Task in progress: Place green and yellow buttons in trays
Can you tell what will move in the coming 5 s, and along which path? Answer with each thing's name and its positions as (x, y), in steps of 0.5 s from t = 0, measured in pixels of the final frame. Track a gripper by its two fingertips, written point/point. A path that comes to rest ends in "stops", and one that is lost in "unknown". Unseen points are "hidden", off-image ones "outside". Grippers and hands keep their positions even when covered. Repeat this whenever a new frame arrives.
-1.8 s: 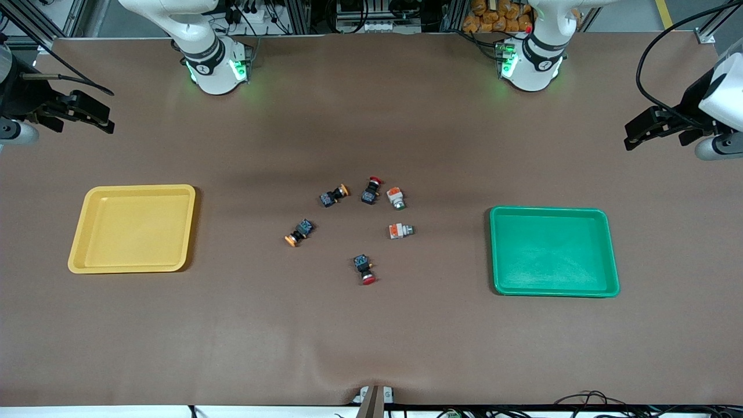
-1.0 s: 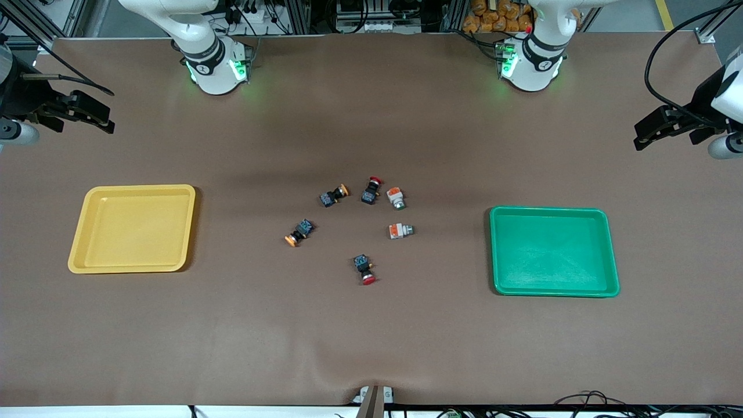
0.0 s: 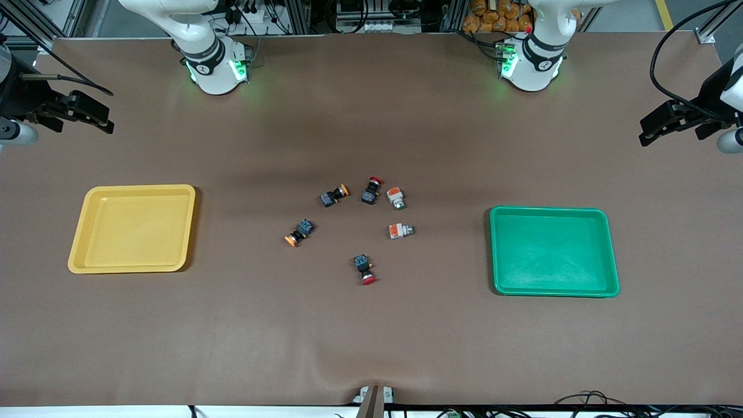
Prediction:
robot's left gripper: (643, 143)/(695, 136) (644, 143)/(696, 136) (643, 144)/(694, 137) (593, 171)/(641, 170) (552, 199)/(596, 199) (510, 217)/(550, 210) (479, 226)/(516, 217) (451, 235)/(484, 223) (414, 234)/(446, 226) (382, 227)/(412, 225) (385, 229)/(415, 228)
robot's right gripper: (64, 128)/(111, 129) (64, 128)/(111, 129) (66, 130)/(112, 131) (67, 132)/(113, 133) (70, 136)/(116, 137) (71, 136)/(117, 137) (83, 146)/(127, 147) (95, 155)/(137, 156) (100, 155)/(142, 156) (112, 165)/(152, 166) (153, 173)/(187, 179)

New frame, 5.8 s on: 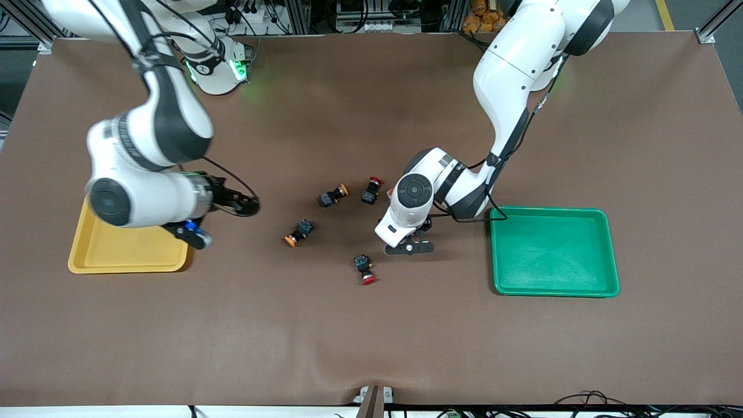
black button with yellow cap: (298, 233) (298, 233) (298, 233) (298, 233) (265, 227) (231, 220) (177, 215) (125, 215) (116, 222) (119, 224) (122, 225)
robot's left gripper: (391, 232)/(411, 231) (403, 248)/(424, 246) (442, 268)/(463, 262) (491, 280)/(511, 270) (515, 267)/(534, 257) (544, 261)/(563, 253) (556, 260)/(575, 252) (552, 263)/(580, 252) (544, 258)/(575, 247) (508, 250)/(536, 233) (459, 234)/(485, 214)
robot's right gripper: (225, 182)/(256, 199) (262, 194)/(288, 215) (277, 215)/(300, 236) (292, 224)/(313, 243) (295, 232)/(304, 240) (255, 221)/(266, 229) (175, 215)/(188, 219) (110, 223)/(123, 223) (112, 227)/(125, 227) (110, 228)/(126, 228) (101, 229)/(130, 229)

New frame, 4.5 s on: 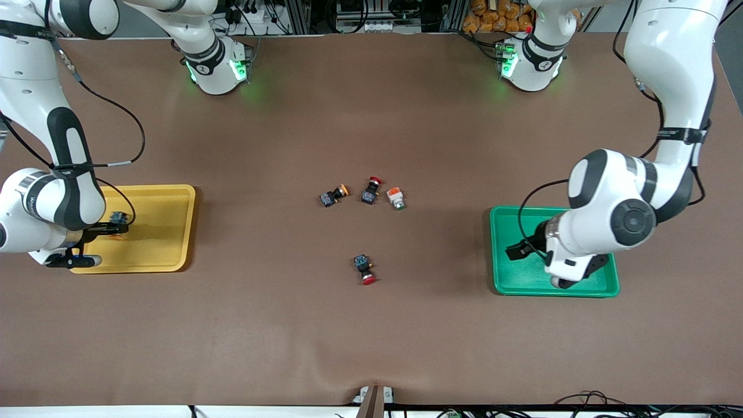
white and orange button: (396, 199) (396, 199) (396, 199) (396, 199) hidden hidden hidden hidden (500, 244) (528, 248) (528, 252)
robot's left gripper: (510, 251)/(539, 234) (463, 236)/(489, 216) (423, 223)/(445, 200) (397, 215)/(417, 193) (388, 212)/(409, 193) (383, 209)/(404, 192) (390, 206)/(399, 199) (413, 226)/(423, 218) (485, 249)/(496, 241) (527, 256)/(538, 249) (527, 258)/(541, 248)
robot's right gripper: (111, 228)/(126, 228) (101, 229)/(130, 229) (111, 223)/(139, 223) (127, 205)/(155, 210) (154, 192)/(183, 203) (188, 185)/(216, 201) (230, 179)/(256, 198) (280, 180)/(303, 203) (310, 183)/(330, 207) (320, 187)/(338, 208) (329, 189)/(340, 203)

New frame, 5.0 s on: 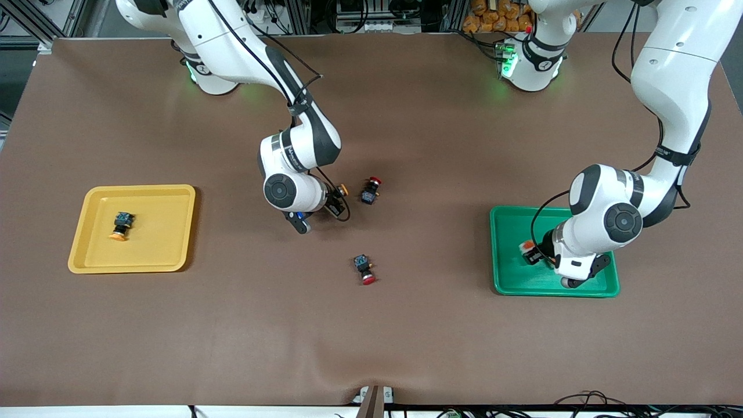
black button with yellow cap: (334, 195) (327, 195) (275, 190) (208, 202) (162, 212) (158, 217) stops
robot's left gripper: (527, 258)/(541, 248) (535, 265)/(560, 247) (562, 254)/(595, 237) (596, 224)/(638, 213) (614, 202)/(663, 195) (643, 177)/(695, 173) (638, 158)/(688, 154) (635, 150)/(684, 145) (630, 148)/(679, 144) (623, 147)/(672, 144) (631, 133)/(681, 129)
robot's right gripper: (329, 189)/(340, 203) (325, 191)/(333, 200) (268, 189)/(279, 196) (199, 198)/(212, 203) (157, 213)/(169, 215) (151, 218)/(163, 219) (147, 211)/(175, 213) (156, 196)/(185, 200) (163, 197)/(194, 199) (124, 198)/(161, 194) (64, 162)/(108, 157)

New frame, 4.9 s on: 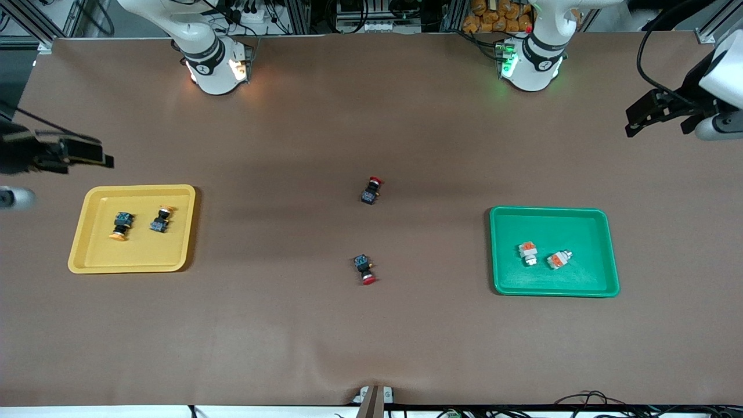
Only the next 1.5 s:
robot's right gripper: (70, 168)/(112, 162) (55, 140)/(100, 138) (59, 138)/(103, 137) (66, 140)/(111, 142)

